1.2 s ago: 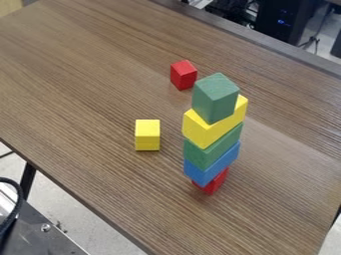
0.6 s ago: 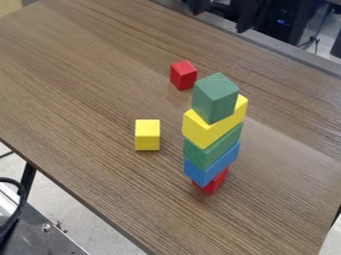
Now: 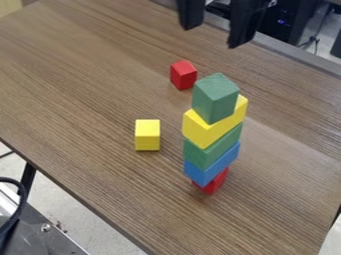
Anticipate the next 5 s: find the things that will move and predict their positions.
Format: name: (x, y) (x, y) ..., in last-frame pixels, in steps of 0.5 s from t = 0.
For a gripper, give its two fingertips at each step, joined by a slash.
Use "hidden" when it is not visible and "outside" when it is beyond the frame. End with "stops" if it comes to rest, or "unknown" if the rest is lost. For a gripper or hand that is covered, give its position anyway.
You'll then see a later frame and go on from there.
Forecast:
green cube: (215, 98) (215, 98) (215, 98) (215, 98) (215, 98) (214, 93) (210, 67) (147, 17) (97, 3) (124, 6) (132, 25)
black robot gripper: (192, 26)/(239, 45) (178, 44)/(225, 66) (187, 62)/(232, 86) (192, 73)/(236, 100) (191, 84)/(231, 110) (198, 85)/(231, 105) (194, 61)/(228, 78) (147, 20)/(185, 31) outside (115, 10)/(144, 11) (119, 29)/(147, 30)

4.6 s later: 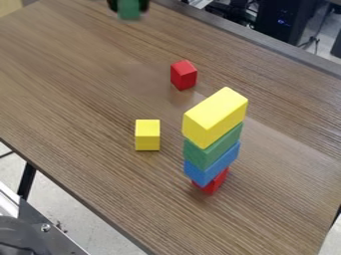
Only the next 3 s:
green cube: (129, 7) (133, 30) (137, 53) (135, 53) (152, 87) (157, 88) (160, 88)
black robot gripper: (115, 10)/(144, 11) (120, 34)/(148, 35) (124, 57)/(151, 60) (120, 57)/(148, 59) (112, 53)/(152, 56) outside outside

